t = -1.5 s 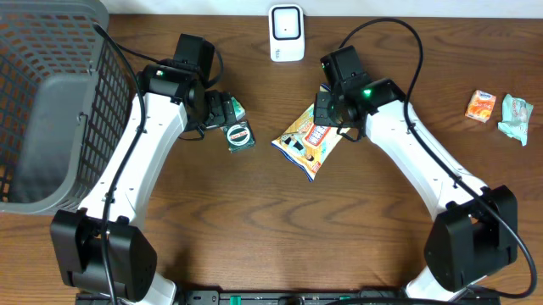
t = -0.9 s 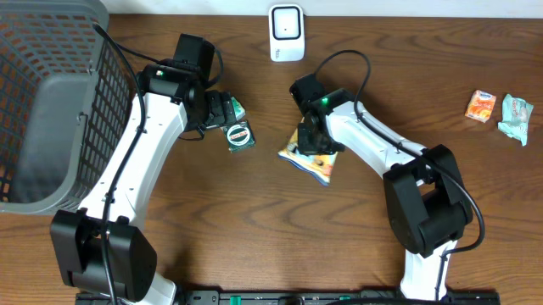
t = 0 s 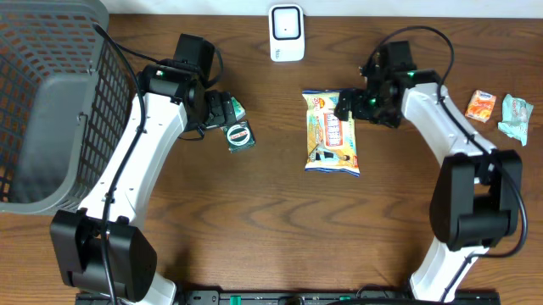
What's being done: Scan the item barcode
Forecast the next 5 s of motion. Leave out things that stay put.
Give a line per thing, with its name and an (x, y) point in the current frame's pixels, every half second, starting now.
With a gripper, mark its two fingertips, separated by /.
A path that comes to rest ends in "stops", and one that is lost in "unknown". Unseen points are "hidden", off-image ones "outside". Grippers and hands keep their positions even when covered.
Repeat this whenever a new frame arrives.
yellow and white snack bag: (331, 132) (323, 135) (318, 137) (345, 126) (367, 115) (326, 110) (323, 139) (323, 139) (313, 144) (305, 147) (307, 147)
robot's right gripper: (337, 112)/(371, 116) (330, 119)/(351, 125) (324, 130)/(324, 130) (345, 107)/(345, 107) (380, 101)/(380, 101) (330, 118)/(340, 115) (300, 110)/(339, 105) (333, 117)/(333, 117) (316, 145)/(316, 145) (307, 128)/(310, 127) (312, 124)/(312, 124)

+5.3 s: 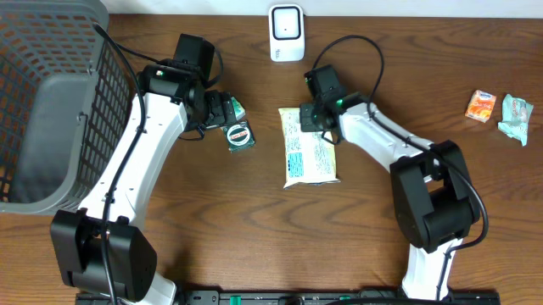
yellow and white snack bag: (309, 147) (309, 145) (309, 145) (309, 145) (310, 145) (310, 145) (314, 145) (318, 145) (318, 145) (321, 141) (325, 135)
robot's right gripper: (313, 117)/(313, 117) (324, 119)/(325, 119) (304, 163)/(304, 163) (339, 161)/(339, 161) (309, 155)/(311, 155) (280, 162)/(292, 160) (314, 174)/(328, 172) (322, 155)/(336, 154) (294, 166)/(308, 164) (312, 177)/(327, 174) (351, 135)/(365, 136)

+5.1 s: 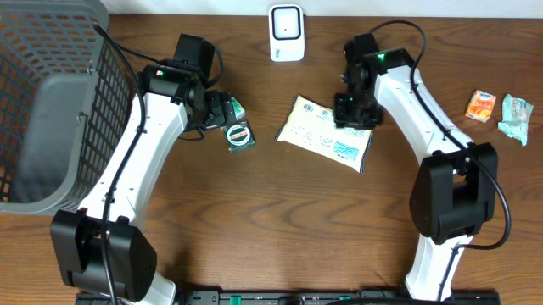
yellow and white snack bag: (326, 133) (326, 133) (326, 133) (327, 140) stops
robot's right gripper: (334, 125)/(349, 126) (292, 97)/(304, 96) (295, 92)/(314, 90) (292, 122)/(312, 118) (293, 122)/(313, 116) (332, 165)/(333, 165) (341, 162)/(347, 161) (342, 150)/(348, 150) (320, 117)/(320, 117) (307, 139)/(308, 139) (329, 135)/(335, 134)

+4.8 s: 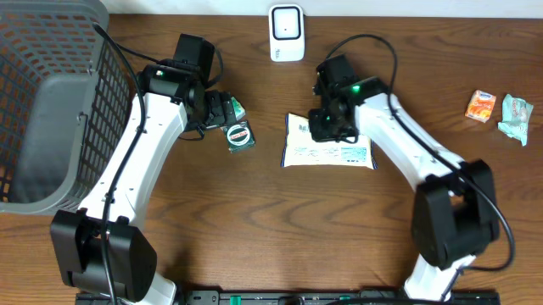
yellow and white snack bag: (328, 142) (328, 142) (328, 142) (328, 142) (328, 142) (328, 142) (328, 142) (328, 142) (328, 142) (327, 138) (324, 130)
robot's right gripper: (316, 135)/(321, 134) (338, 149)/(341, 149) (335, 124)/(339, 124) (328, 130)/(330, 130) (342, 121)/(347, 121) (303, 140)/(305, 140) (313, 159)/(313, 159) (346, 127)/(374, 133) (362, 127)/(397, 136) (351, 136)/(369, 143) (341, 144)/(341, 144)

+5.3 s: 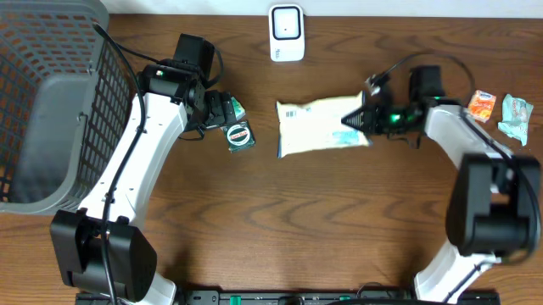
yellow and white snack bag: (322, 125) (329, 111) (331, 113) (341, 121) (345, 125) (340, 127) (332, 130) (325, 132) (318, 139) (313, 144) (303, 151)
robot's right gripper: (343, 121)/(343, 121) (343, 96)/(343, 96) (343, 96)/(343, 96) (364, 103)/(364, 103) (367, 105)/(367, 105) (365, 99)/(365, 99) (346, 108)/(346, 108) (288, 130)/(295, 128) (275, 138)/(294, 132) (282, 140)/(304, 133) (311, 134)/(311, 134)

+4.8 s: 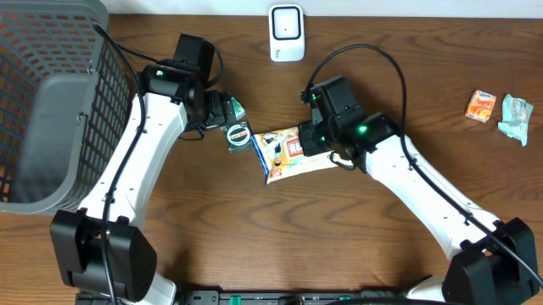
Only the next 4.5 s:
yellow and white snack bag: (303, 151) (307, 150) (328, 146) stops
robot's right gripper: (300, 136)/(311, 133) (310, 151)/(310, 151) (346, 136)/(347, 136) (319, 135)/(321, 135) (306, 146)/(309, 146) (347, 128)/(362, 129) (349, 138)/(360, 139) (335, 136)/(369, 141) (318, 154)/(353, 170) (317, 144)/(343, 171)

